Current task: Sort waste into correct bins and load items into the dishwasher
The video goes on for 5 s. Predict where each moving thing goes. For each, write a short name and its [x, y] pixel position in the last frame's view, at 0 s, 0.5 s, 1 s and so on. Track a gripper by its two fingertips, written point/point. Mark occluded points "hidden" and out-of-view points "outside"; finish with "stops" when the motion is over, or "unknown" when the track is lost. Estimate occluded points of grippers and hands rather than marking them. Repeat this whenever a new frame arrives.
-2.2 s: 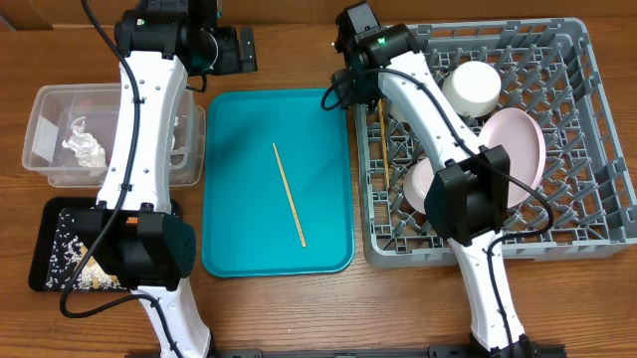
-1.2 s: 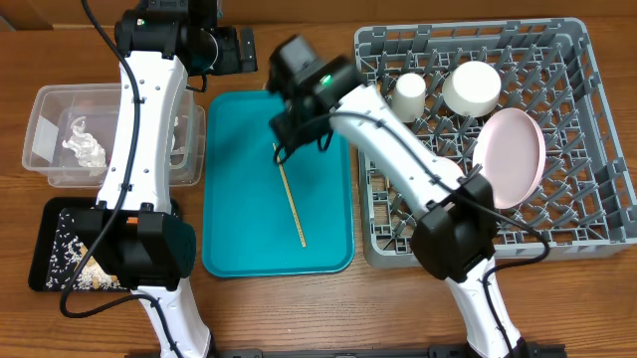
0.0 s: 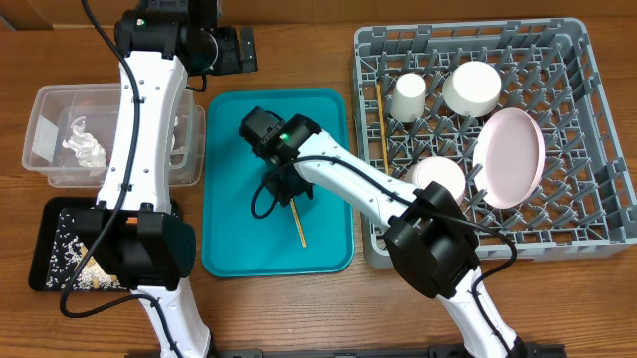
wooden chopstick: [289, 195] [289, 195] [290, 194] [295, 194] [304, 192] [314, 180] [314, 137] [218, 92] [201, 90] hidden [192, 61]
robot's left gripper: [203, 65]/[253, 56] [203, 65]/[253, 56] [203, 65]/[253, 56] [203, 65]/[253, 56] [203, 65]/[253, 56] [203, 65]/[253, 56] [203, 65]/[253, 56] [203, 65]/[253, 56] [203, 65]/[253, 56] [201, 53]/[251, 45] [195, 13]/[247, 5]
robot's right gripper: [285, 194]/[306, 179] [282, 196]/[301, 181] [287, 193]/[300, 182] [298, 190]/[304, 185] [304, 189]/[304, 188] [312, 184]/[313, 184] [349, 125]/[349, 125] [376, 103]/[376, 103] [350, 103]/[361, 100] [335, 103]/[381, 90] [335, 103]/[381, 90]

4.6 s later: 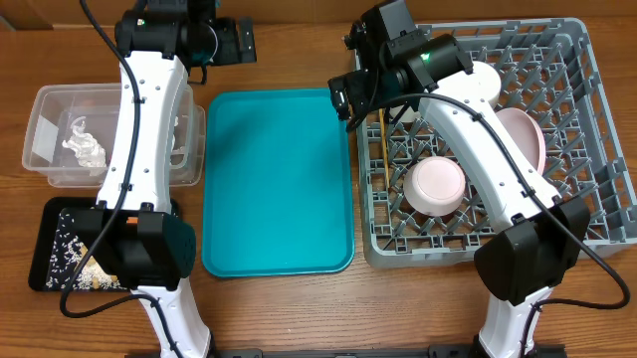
clear plastic bin with paper waste: [113, 135] [113, 135] [113, 135] [113, 135] [108, 136] [85, 137] [77, 138] stops
robot's left gripper: [201, 51]/[251, 43] [192, 4]/outside [154, 47]/[194, 26] [209, 81]/[209, 80] [210, 117]/[210, 117] [154, 115]/[154, 115] [163, 55]/[168, 52] [185, 39]/[185, 39] [170, 54]/[174, 53] [147, 60]/[151, 59] [153, 67]/[158, 65]

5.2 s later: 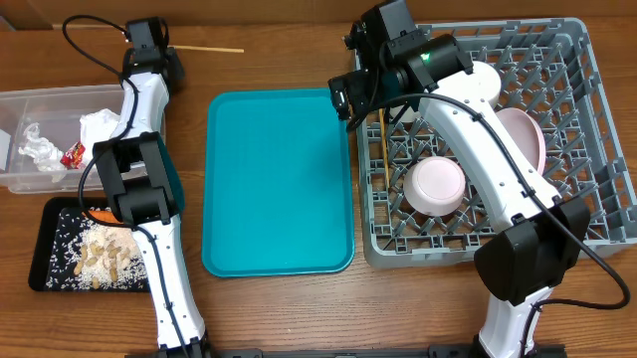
wooden chopstick: [193, 48] [196, 32] [196, 33] [196, 33] [196, 32] [196, 32] [195, 32] [195, 32] [194, 42] [192, 69] [189, 82]
robot's left gripper: [155, 68]/[159, 67] [176, 61]/[177, 61] [198, 10]/[198, 10] [205, 25]/[205, 25] [208, 31]/[209, 31] [205, 21]/[206, 20] [203, 12]/[204, 12] [205, 25]/[208, 24] [204, 30]/[205, 30] [202, 38]/[206, 38] [184, 28]/[205, 18]

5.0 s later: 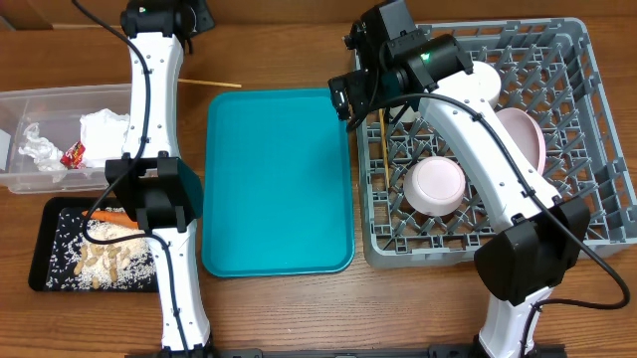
wooden chopstick: [189, 82] [189, 83] [189, 84] [189, 84] [189, 84] [186, 85] [177, 82] [180, 64] [192, 37] [198, 29] [198, 31]
robot's left gripper: [182, 26]/[203, 16] [180, 70]/[190, 50] [182, 87]/[185, 70] [187, 92]/[189, 77] [186, 91]/[187, 80] [186, 88]/[186, 87] [183, 88]/[183, 87] [167, 56]/[167, 56] [173, 8]/outside [214, 7]/outside outside

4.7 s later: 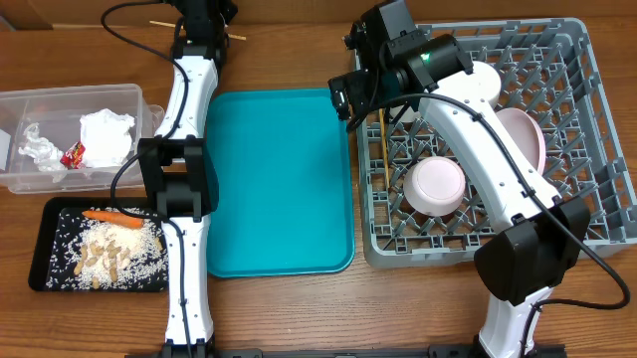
wooden chopstick: [198, 31] [198, 31] [197, 32] [196, 36] [195, 39] [195, 39] [195, 39] [195, 39] [198, 41] [192, 58] [165, 70]
robot's left gripper: [214, 1]/[214, 1] [218, 11]/[218, 11] [224, 30]/[224, 30] [211, 34]/[211, 34] [221, 20]/[221, 20] [227, 50]/[227, 50] [226, 55]/[226, 55] [232, 29]/[232, 29] [232, 52]/[232, 52] [212, 80]/[213, 80] [192, 83]/[192, 83]

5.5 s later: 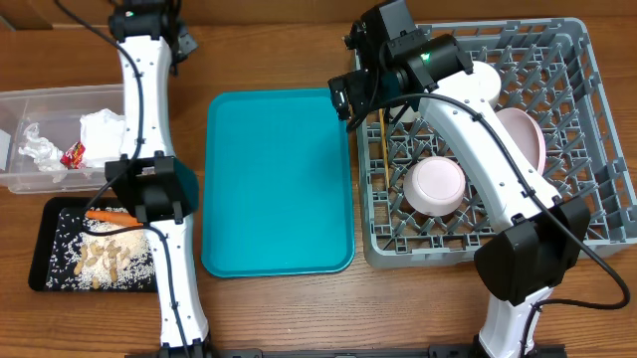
wooden chopstick: hidden [138, 70] [138, 70] [138, 70] [136, 71] [134, 73] [131, 76] [125, 50] [155, 24] [208, 24] [237, 30]
robot's left gripper: [163, 59]/[165, 58] [117, 74]/[131, 61] [119, 77]/[133, 62] [115, 86]/[128, 72] [128, 86]/[140, 73] [134, 89]/[142, 80] [138, 86]/[139, 84] [129, 56]/[129, 55] [159, 26]/[159, 26] [216, 32]/[216, 31] [257, 49]/[257, 48]
robot's right gripper: [335, 103]/[381, 90] [335, 103]/[381, 90] [335, 103]/[381, 90] [335, 103]/[381, 90] [335, 103]/[381, 90] [335, 103]/[381, 90] [335, 103]/[381, 90] [335, 103]/[381, 90] [335, 103]/[381, 90] [330, 92]/[376, 79] [372, 83]/[415, 80]

